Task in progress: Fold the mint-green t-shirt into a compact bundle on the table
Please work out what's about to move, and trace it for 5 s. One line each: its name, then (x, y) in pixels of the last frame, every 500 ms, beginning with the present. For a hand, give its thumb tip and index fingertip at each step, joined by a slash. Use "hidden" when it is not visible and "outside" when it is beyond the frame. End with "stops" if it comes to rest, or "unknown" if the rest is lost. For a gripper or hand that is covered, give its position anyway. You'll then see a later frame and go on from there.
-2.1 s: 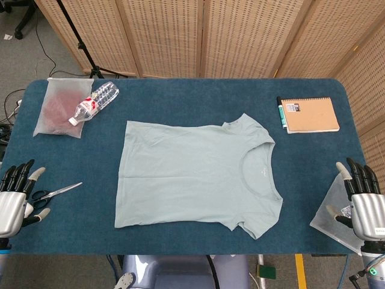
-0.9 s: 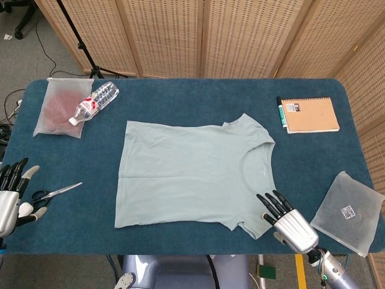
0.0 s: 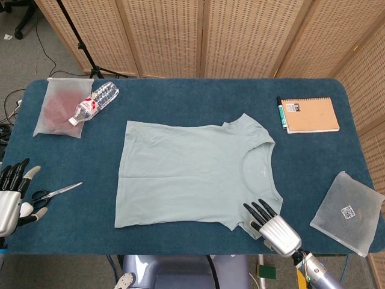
left robot hand: (47, 208)/(40, 167) (46, 208)/(39, 166) (47, 208)/(40, 166) (48, 208)/(41, 166) (51, 209)/(47, 169) (70, 216)/(77, 182) (95, 227)/(105, 207) (109, 233)/(117, 216) (117, 231)/(123, 218) (121, 229)/(126, 219) (121, 227)/(125, 221)
right robot hand: (265, 242)/(251, 224) (261, 239)/(247, 222) (257, 234)/(246, 220) (256, 232)/(246, 220) (256, 230)/(247, 220) (255, 229)/(247, 219) (256, 228)/(248, 219) (256, 227)/(249, 218) stops

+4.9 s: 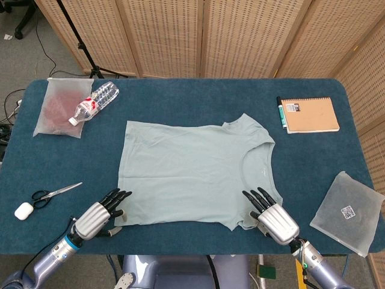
mint-green t-shirt: (199, 174) (199, 174) (199, 174) (198, 174) (194, 182) (189, 197) (186, 210) (187, 206) (189, 190) (188, 184) (188, 180)
left robot hand: (122, 228)/(126, 220) (121, 224)/(123, 223) (121, 223)/(123, 223) (119, 226)/(121, 225) (113, 239)/(116, 238) (104, 256)/(108, 255) (98, 268)/(102, 267) (102, 246)/(106, 244) (109, 204)/(112, 202) (110, 178)/(112, 175) (113, 165)/(115, 163)
right robot hand: (257, 225)/(251, 217) (257, 225)/(251, 217) (257, 225)/(251, 217) (255, 230)/(249, 223) (252, 247)/(245, 241) (252, 265)/(246, 260) (255, 279)/(249, 274) (257, 249)/(251, 243) (260, 204)/(256, 196) (251, 177)/(248, 172) (247, 158)/(244, 154)

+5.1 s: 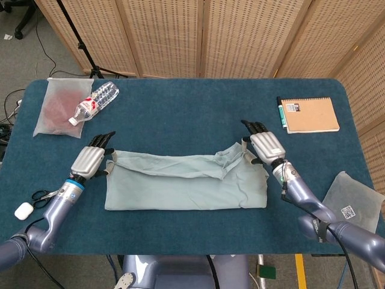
left robot hand: (113, 163)/(115, 161) (113, 158)/(115, 155) (114, 155)/(122, 137) (112, 153)/(119, 131) (108, 151)/(116, 128) (105, 153)/(112, 130) (106, 155)/(113, 138) (113, 156)/(119, 144) (117, 156)/(121, 148) (117, 156)/(120, 150) (117, 157)/(120, 152)
right robot hand: (246, 155)/(244, 151) (248, 148)/(247, 144) (250, 148)/(249, 144) (255, 150)/(252, 137) (261, 153)/(256, 120) (275, 160)/(272, 119) (296, 186)/(295, 145) (304, 198)/(306, 157) stops

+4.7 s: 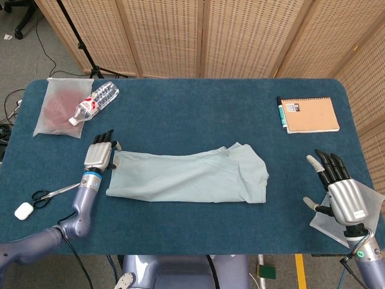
mint-green t-shirt: (191, 175) (191, 175) (191, 175) (186, 173) (157, 167) (120, 163) (99, 162) (95, 161) (107, 160) (120, 159) (127, 158)
left robot hand: (117, 157)/(120, 151) (117, 157)/(120, 152) (116, 156)/(119, 153) (108, 152)/(110, 149) (77, 146)/(79, 142) (36, 144)/(38, 140) (13, 145)/(15, 141) (23, 142)/(26, 138) (65, 136)/(68, 132) (102, 132)/(105, 128) (126, 129)/(128, 126)

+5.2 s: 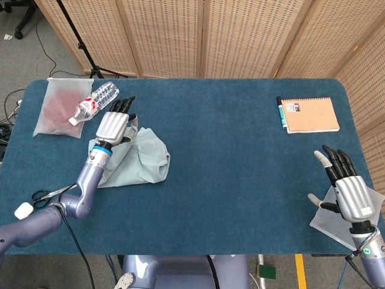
left robot hand: (134, 129)/(136, 126) (146, 132)/(149, 129) (154, 137)/(156, 134) (151, 142)/(158, 113) (133, 143)/(140, 113) (110, 148)/(116, 129) (105, 151)/(111, 138) (104, 152)/(110, 140) (107, 151)/(112, 142) (108, 150)/(114, 143) (109, 149)/(113, 145)

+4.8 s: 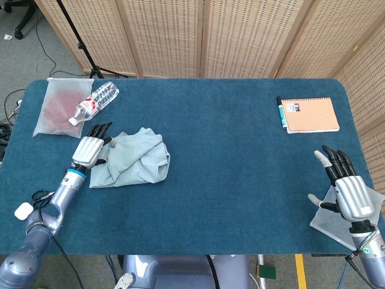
left robot hand: (109, 150)/(114, 145) (109, 148)/(112, 145) (109, 146)/(115, 143) (125, 158)/(132, 155) (138, 169)/(146, 166) (148, 177)/(155, 178) (154, 175)/(161, 175) (160, 174)/(176, 161) (147, 166)/(161, 145) (140, 159)/(152, 131) (154, 156)/(167, 130)

